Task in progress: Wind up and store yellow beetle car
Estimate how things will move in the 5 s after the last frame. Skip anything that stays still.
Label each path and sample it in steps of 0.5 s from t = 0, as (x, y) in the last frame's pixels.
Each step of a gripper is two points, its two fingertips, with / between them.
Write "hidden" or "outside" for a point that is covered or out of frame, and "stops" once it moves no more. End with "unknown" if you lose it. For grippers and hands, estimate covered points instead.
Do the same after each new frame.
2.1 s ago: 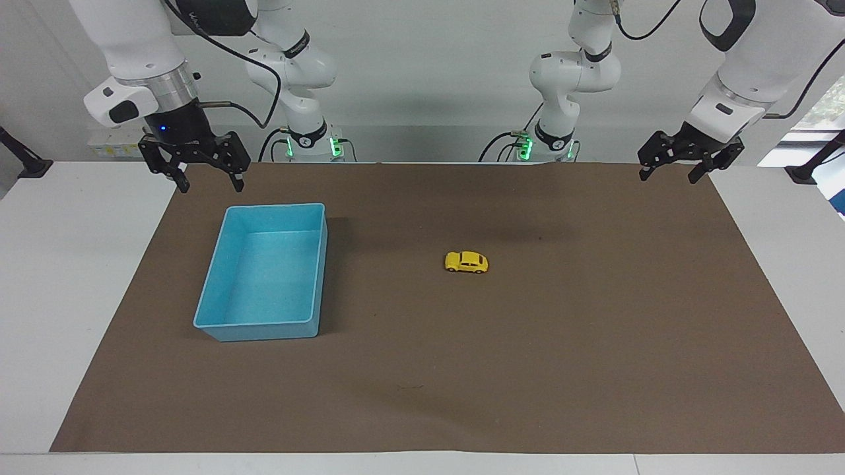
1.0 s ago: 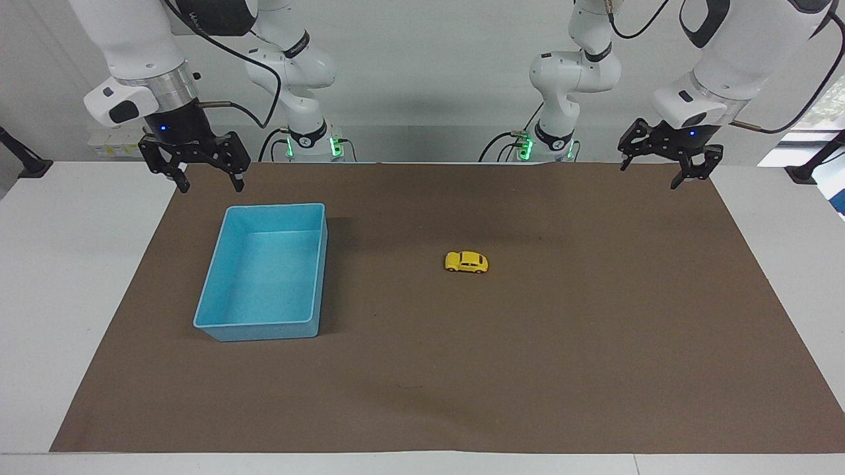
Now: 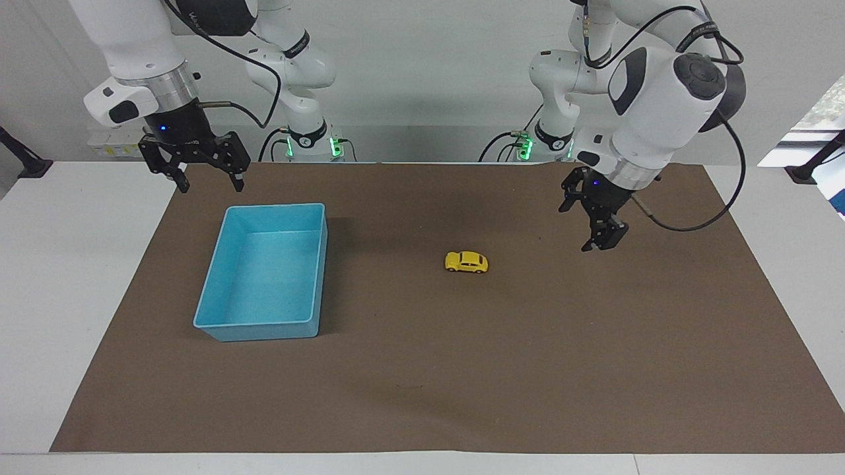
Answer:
yellow beetle toy car: (466, 263) (466, 263) (466, 263) (466, 263) (466, 262) (466, 261) (469, 260) (486, 262) (513, 265) (532, 268) (538, 267)
robot's left gripper: (566, 212)/(588, 247) (512, 239)/(521, 273) (479, 245)/(482, 275) (471, 243)/(473, 272) (465, 242)/(469, 268) (467, 252)/(469, 264) (471, 253)/(474, 265) (488, 255)/(491, 267) (516, 257)/(518, 269) (535, 260)/(538, 272) (543, 245)/(549, 268)

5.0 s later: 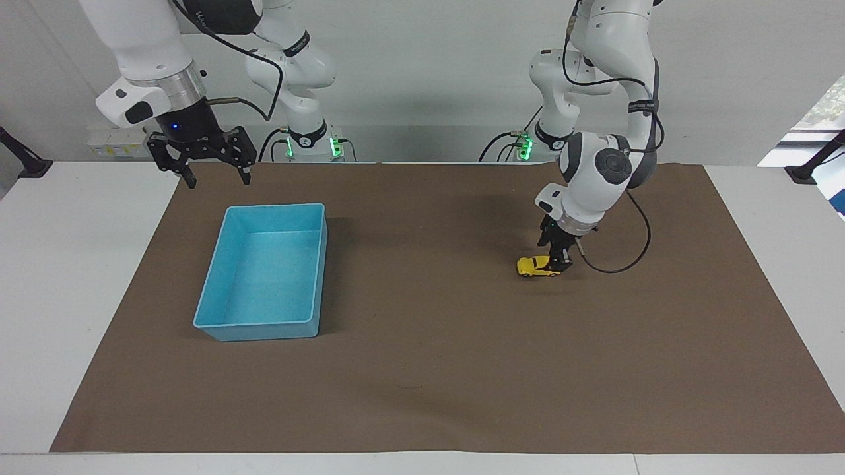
yellow beetle toy car: (539, 267) (495, 267) (397, 270) (349, 273) stops
robot's left gripper: (542, 247)/(548, 269) (557, 225)/(583, 253) (576, 222)/(617, 233) (612, 199)/(654, 200) (633, 178)/(676, 177) (634, 181)/(677, 180) (637, 187)/(681, 187) stops
robot's right gripper: (195, 184)/(245, 181) (196, 183)/(246, 180) (196, 183)/(247, 179) (197, 183)/(248, 177) (214, 185)/(260, 165) (247, 192)/(279, 162) (282, 219)/(302, 186) (316, 242)/(328, 208) (321, 255)/(332, 223) (331, 267)/(340, 236) (335, 278)/(343, 248)

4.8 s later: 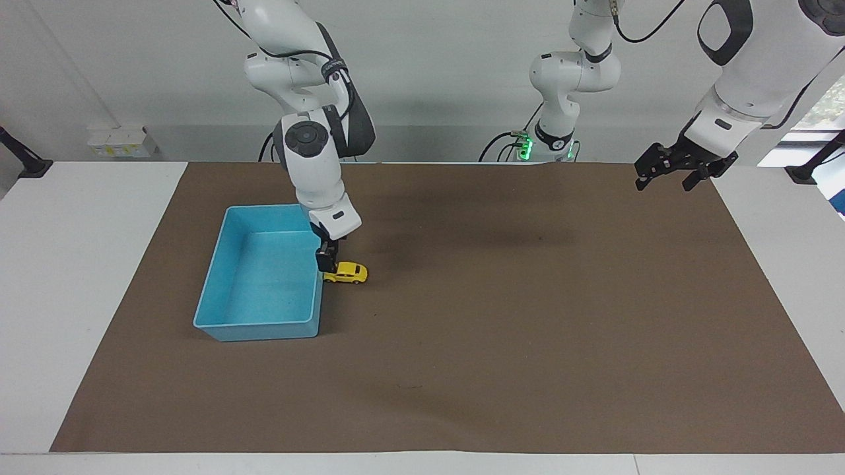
yellow beetle toy car: (345, 273) (345, 273) (345, 273) (346, 273) (354, 273) (351, 263) (343, 252) (291, 250) (281, 250) stops
robot's right gripper: (333, 274)/(341, 244) (340, 282)/(347, 252) (341, 279)/(346, 257) (342, 276)/(345, 262) (354, 276)/(356, 262) (348, 264)/(350, 249) (332, 254)/(335, 239) (283, 255)/(286, 238) (267, 249)/(270, 234) (270, 255)/(273, 240) (272, 260)/(274, 246)

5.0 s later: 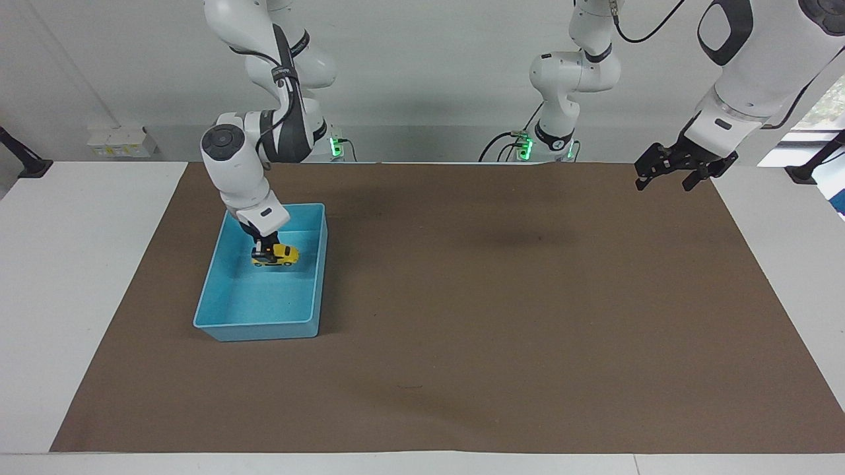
robot's right gripper: (272, 260)/(274, 246) (271, 266)/(274, 252) (272, 271)/(275, 256) (269, 275)/(276, 245) (257, 258)/(274, 226) (236, 245)/(262, 214) (215, 222)/(256, 198) (209, 204)/(258, 188) (209, 191)/(260, 185) (207, 187)/(256, 185) (192, 182)/(241, 182)

